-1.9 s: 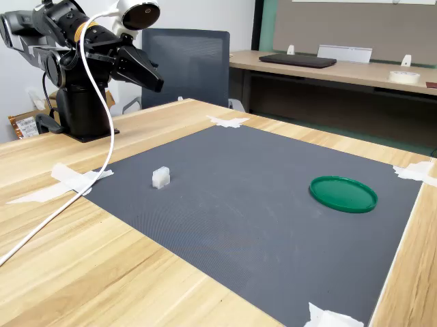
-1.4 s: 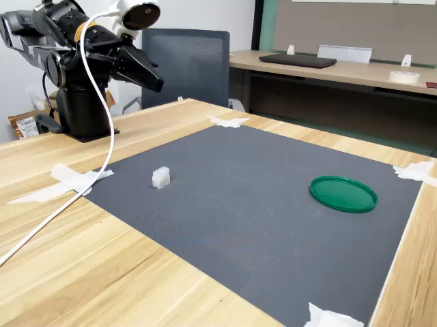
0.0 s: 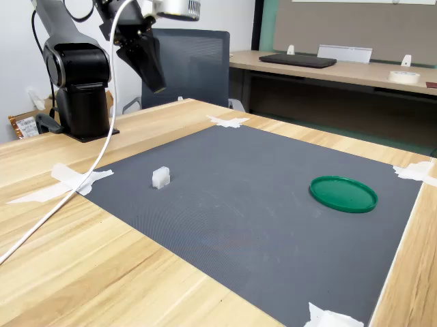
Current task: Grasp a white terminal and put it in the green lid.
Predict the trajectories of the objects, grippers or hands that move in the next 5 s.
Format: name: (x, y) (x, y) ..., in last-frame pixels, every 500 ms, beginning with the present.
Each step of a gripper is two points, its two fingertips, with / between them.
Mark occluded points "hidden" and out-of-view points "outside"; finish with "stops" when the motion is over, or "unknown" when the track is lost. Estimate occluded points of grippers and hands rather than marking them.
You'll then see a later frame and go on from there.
gripper: (158, 90)/(158, 90) (158, 87)/(151, 89) (152, 101)/(134, 105) (154, 104)/(138, 113) (148, 120)/(128, 131) (153, 145)/(136, 159) (163, 153)/(149, 171) (164, 156)/(155, 176) (160, 165)/(150, 185) (160, 174)/(154, 192) (160, 177)/(156, 187)

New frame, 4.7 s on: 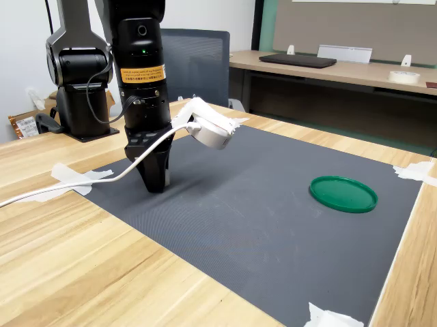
white terminal block: (161, 178) (163, 170) (198, 131) (236, 100) hidden hidden hidden hidden (339, 181) stops
gripper: (159, 177)/(155, 189) (161, 172)/(157, 181) (194, 135)/(191, 143) (227, 101)/(227, 107) (290, 92)/(296, 96) (340, 137)/(350, 143) (331, 172)/(342, 182) (330, 168)/(345, 182) (359, 79)/(376, 79) (305, 12)/(305, 12) outside

